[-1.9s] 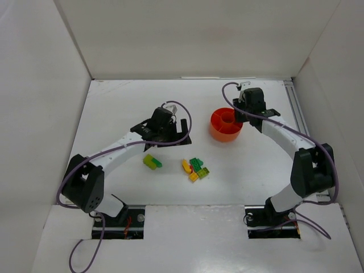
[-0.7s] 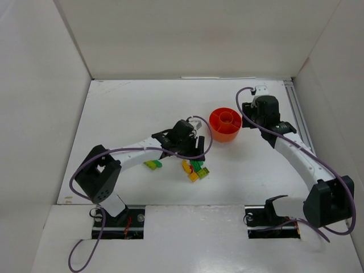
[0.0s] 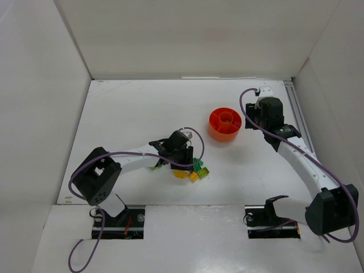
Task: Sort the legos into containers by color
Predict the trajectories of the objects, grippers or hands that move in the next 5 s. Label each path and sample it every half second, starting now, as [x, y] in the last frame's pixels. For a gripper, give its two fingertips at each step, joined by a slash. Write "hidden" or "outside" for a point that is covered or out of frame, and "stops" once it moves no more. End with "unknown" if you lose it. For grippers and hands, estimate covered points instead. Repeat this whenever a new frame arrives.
small red lego: [191, 169] [191, 169] [191, 169] [191, 169] [191, 169] [191, 169] [191, 169] [190, 169] [191, 147] [195, 128] [199, 129]
robot's left gripper: [186, 169]/[192, 169] [186, 166]/[193, 167] [186, 168]/[192, 168] [189, 168]/[192, 168] [190, 163]/[192, 164] [190, 159]/[194, 160] [187, 164]/[193, 166] [190, 168]/[193, 169] [191, 153]/[194, 154] [198, 125]/[199, 126] [198, 127]/[199, 127]
robot's right gripper: [247, 118]/[257, 117] [248, 119]/[259, 118] [251, 118]/[262, 118] [252, 120]/[262, 119] [249, 121]/[260, 119] [242, 127]/[252, 123] [241, 129]/[252, 125] [242, 130]/[252, 126] [237, 133]/[246, 127] [202, 139]/[209, 127] [198, 132]/[206, 119]

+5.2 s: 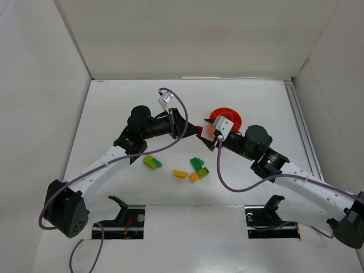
small red lego: [199, 131] [199, 131] [207, 141] [222, 165] [229, 168] [229, 168] hidden hidden hidden hidden hidden
robot's left gripper: [199, 128]/[200, 129] [199, 129]/[200, 130] [199, 129]/[200, 130] [195, 128]/[198, 129] [172, 132]/[189, 130] [168, 135]/[186, 133] [166, 135]/[184, 133] [165, 137]/[183, 134] [164, 135]/[183, 132] [164, 136]/[183, 133] [162, 139]/[181, 136]
robot's right gripper: [195, 134]/[203, 120] [192, 136]/[198, 122] [195, 132]/[201, 121] [202, 133]/[210, 123] [225, 158]/[234, 155] [224, 167]/[233, 164] [228, 157]/[230, 156] [238, 112]/[240, 112] [236, 113]/[238, 112] [231, 116]/[239, 113] [229, 109]/[240, 103]

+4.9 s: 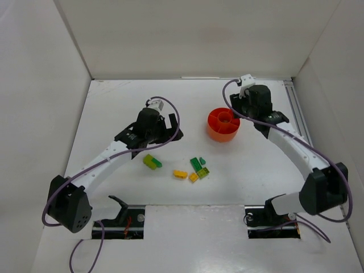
long yellow lego: [180, 174] [180, 174] [180, 174] hidden hidden hidden hidden hidden [198, 132] [217, 116] [224, 108]
robot's left gripper: [164, 137]/[182, 134] [154, 156]/[173, 150] [148, 167]/[165, 158] [143, 173]/[160, 163] [141, 174]/[157, 162] [141, 163]/[157, 150] [141, 157]/[157, 144] [141, 157]/[157, 144] [138, 150]/[154, 136] [138, 135]/[154, 123] [141, 128]/[157, 117]
robot's right gripper: [232, 108]/[242, 105] [201, 144]/[210, 134] [180, 175]/[185, 162] [173, 176]/[176, 163] [175, 175]/[179, 162] [176, 176]/[179, 163] [179, 176]/[182, 164] [178, 173]/[181, 165] [185, 153]/[187, 149] [219, 111]/[222, 109] [225, 103]/[228, 101]

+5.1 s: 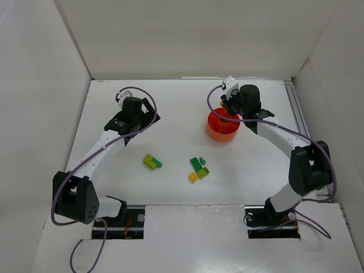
robot's left gripper: [140, 127]/[157, 116] [141, 127]/[158, 117] [142, 127]/[158, 117] [142, 127]/[158, 117] [142, 127]/[159, 116] [143, 126]/[160, 115] [144, 127]/[160, 117] [144, 124]/[160, 114] [139, 128]/[156, 117] [135, 148]/[152, 136] [135, 148]/[152, 138]
robot's right gripper: [224, 104]/[227, 102] [223, 106]/[226, 104] [221, 109]/[226, 104] [221, 107]/[223, 105] [219, 106]/[221, 103] [222, 108]/[223, 106] [220, 111]/[222, 105] [222, 109]/[226, 102] [200, 131]/[208, 117] [191, 202]/[196, 188] [186, 195]/[195, 183]

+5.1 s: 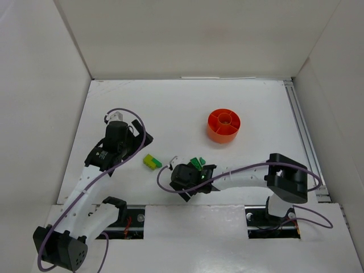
robot's left gripper: [135, 148]/[152, 138] [134, 149]/[151, 138] [133, 149]/[151, 138] [139, 135]/[156, 125] [141, 127]/[158, 116] [142, 128]/[159, 118] [142, 128]/[159, 118] [142, 129]/[159, 118] [139, 149]/[156, 139] [139, 160]/[155, 149] [139, 161]/[155, 150]
robot's right gripper: [184, 193]/[195, 181] [188, 183]/[199, 173] [192, 178]/[196, 173] [209, 119]/[214, 116] [217, 107]/[223, 104] [217, 111]/[222, 108] [216, 114]/[224, 109] [217, 109]/[226, 102] [202, 147]/[211, 135] [200, 169]/[210, 159] [190, 165]/[198, 156]

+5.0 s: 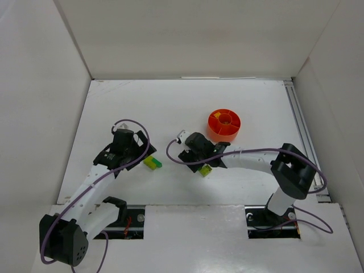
dark green rectangular lego: hidden [196, 164] hidden hidden hidden hidden hidden hidden [214, 129] [214, 129] hidden
robot's left gripper: [139, 161]/[155, 150] [139, 162]/[155, 150] [138, 162]/[155, 150] [138, 160]/[155, 149] [141, 145]/[158, 134] [142, 142]/[159, 132] [142, 142]/[159, 132] [141, 143]/[158, 133] [139, 154]/[156, 144] [140, 154]/[157, 144] [143, 145]/[160, 135]
robot's right gripper: [190, 165]/[198, 155] [189, 163]/[194, 157] [191, 165]/[195, 161] [191, 154]/[195, 149] [206, 117]/[210, 113] [207, 119]/[211, 114] [205, 120]/[213, 113] [193, 151]/[199, 142] [199, 165]/[206, 158] [201, 160]/[203, 157] [205, 122]/[208, 120]

